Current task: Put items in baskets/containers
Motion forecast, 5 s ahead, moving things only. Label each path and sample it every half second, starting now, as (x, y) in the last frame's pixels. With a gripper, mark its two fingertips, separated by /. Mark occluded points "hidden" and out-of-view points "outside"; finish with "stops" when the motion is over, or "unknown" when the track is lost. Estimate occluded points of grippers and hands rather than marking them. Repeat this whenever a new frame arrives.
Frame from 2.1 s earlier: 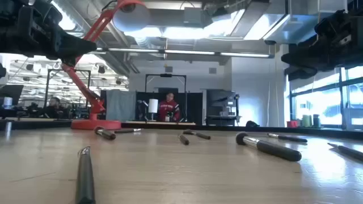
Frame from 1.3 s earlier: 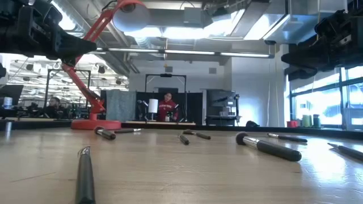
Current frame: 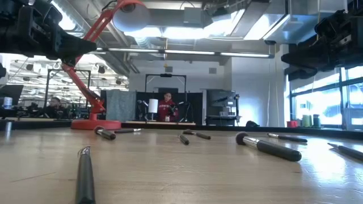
slim black makeup brush: (128, 131) (128, 131) (128, 131) (128, 131) (128, 131) (128, 131) (128, 131) (128, 131) (129, 130) (123, 130) (121, 77)
robot's left gripper: (97, 47)/(97, 47) (100, 46)/(100, 46) (101, 48)/(101, 48) (97, 54)/(97, 54) (95, 59)/(95, 59) (100, 92)/(102, 91) (120, 101)/(122, 101) (145, 120)/(149, 120) (138, 128)/(144, 129) (138, 132)/(139, 132) (145, 75)/(146, 75)
robot's right gripper: (282, 62)/(281, 63) (276, 57)/(276, 58) (274, 90)/(275, 91) (253, 115)/(260, 117) (250, 127)/(256, 127) (222, 109)/(225, 109) (235, 101)/(238, 101) (237, 103)/(240, 103) (243, 108)/(247, 108) (237, 111)/(240, 111) (220, 107)/(223, 107)

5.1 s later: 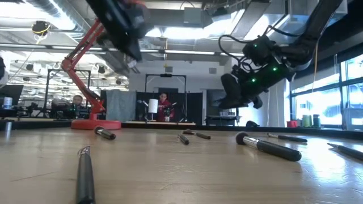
slim black makeup brush: (121, 64) (65, 30) (17, 15) (14, 45) (6, 56) hidden hidden hidden hidden hidden hidden
robot's left gripper: (140, 60)/(140, 60) (107, 19)/(107, 18) outside (51, 29)/(51, 28) (53, 39)/(55, 38) (69, 67)/(79, 69) (96, 88)/(106, 90) (79, 119)/(91, 123) (90, 123)/(101, 126) (103, 127)/(114, 129) (103, 124)/(115, 126)
robot's right gripper: (219, 107)/(221, 108) (208, 100)/(210, 102) (201, 88)/(204, 89) (199, 85)/(202, 87) (198, 85)/(200, 87) (198, 89)/(200, 90) (201, 95)/(203, 96) (204, 99)/(206, 101) stops

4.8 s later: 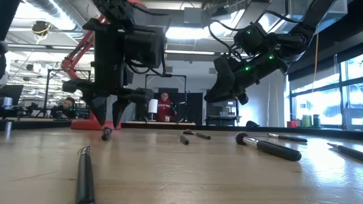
thick black makeup brush: (107, 134) (107, 134) (88, 116) (61, 43) (19, 16) (14, 41) (7, 48) stops
robot's left gripper: (104, 125)/(115, 127) (104, 133)/(116, 134) (108, 119)/(109, 119) (102, 31)/(102, 31) outside (49, 33)/(49, 32) (49, 37)/(51, 34) (113, 71)/(122, 70) (148, 92)/(157, 93) (171, 110)/(179, 111) (175, 111)/(182, 113)
robot's right gripper: (204, 99)/(206, 101) (204, 99)/(206, 101) (204, 99)/(206, 101) (204, 99)/(206, 101) (203, 97)/(205, 99) (200, 92)/(202, 94) (200, 91)/(202, 93) (212, 104)/(215, 104) (209, 104)/(210, 105) (250, 116)/(255, 115) (266, 133)/(272, 133)

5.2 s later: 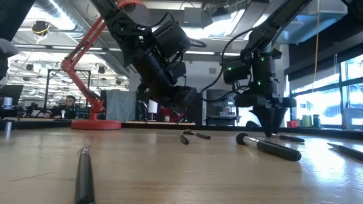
thin black makeup brush: (286, 138) (269, 129) (239, 98) (206, 62) (172, 26) (92, 14) (44, 6) hidden hidden hidden hidden
robot's left gripper: (174, 109)/(181, 112) (168, 110)/(174, 113) (156, 122)/(162, 126) (162, 104)/(167, 105) (158, 106)/(163, 108) (153, 110)/(158, 113) (151, 112)/(155, 116) (148, 111)/(152, 116) (148, 115)/(152, 119) (139, 121)/(144, 124) (135, 85)/(140, 87)
robot's right gripper: (268, 138)/(273, 137) (258, 134)/(258, 134) (202, 76)/(202, 76) (185, 39)/(185, 39) outside outside outside outside outside (120, 32)/(123, 37) (182, 103)/(188, 102)

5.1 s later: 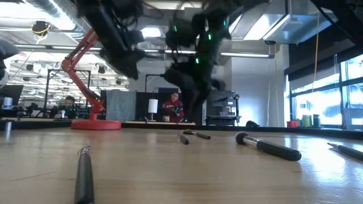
fluffy brown-bristled makeup brush: (197, 134) (197, 134) (188, 133) (143, 101) (100, 41) (63, 30) (27, 32) (6, 34) (12, 43) stops
small-tipped black makeup brush: (183, 139) (183, 139) (183, 139) (164, 139) stops
robot's left gripper: (132, 77)/(137, 79) (122, 68)/(126, 70) (120, 69)/(124, 71) (97, 63)/(101, 68) (80, 56)/(85, 61) (77, 45)/(84, 49) (77, 45)/(83, 48) (78, 43)/(84, 47) (78, 43)/(84, 47) (81, 40)/(87, 43) (84, 39)/(90, 42)
robot's right gripper: (185, 113)/(193, 112) (190, 130)/(199, 131) (185, 138)/(187, 138) (143, 103)/(143, 103) (108, 18)/(108, 19) (84, 23)/(84, 24) (34, 12)/(35, 12) (9, 7)/(13, 7) (26, 46)/(38, 51) (109, 106)/(118, 108) (127, 127)/(135, 129)

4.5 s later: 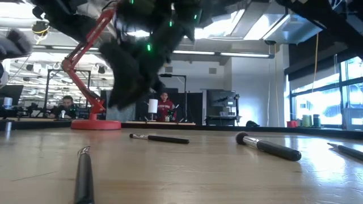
small-tipped black makeup brush: (159, 139) (162, 138) (166, 138) (163, 132) (111, 113) (100, 71) (83, 35) (105, 28) (156, 48) (195, 46) (219, 39)
robot's left gripper: (81, 40)/(87, 43) (84, 39)/(90, 42) (84, 38)/(90, 42) (84, 38)/(90, 42) (84, 38)/(90, 42) (84, 36)/(90, 40) (86, 37)/(92, 41) (82, 50)/(87, 54) (109, 48)/(114, 50) (163, 29)/(167, 22) (211, 52)/(217, 46)
robot's right gripper: (109, 106)/(118, 108) (127, 127)/(135, 129) (131, 142)/(137, 142) (132, 133)/(132, 133) (88, 91)/(88, 91) (101, 37)/(101, 37) outside (103, 4)/(103, 4) (160, 23)/(160, 23) (195, 8)/(195, 8) (214, 2)/(214, 2)

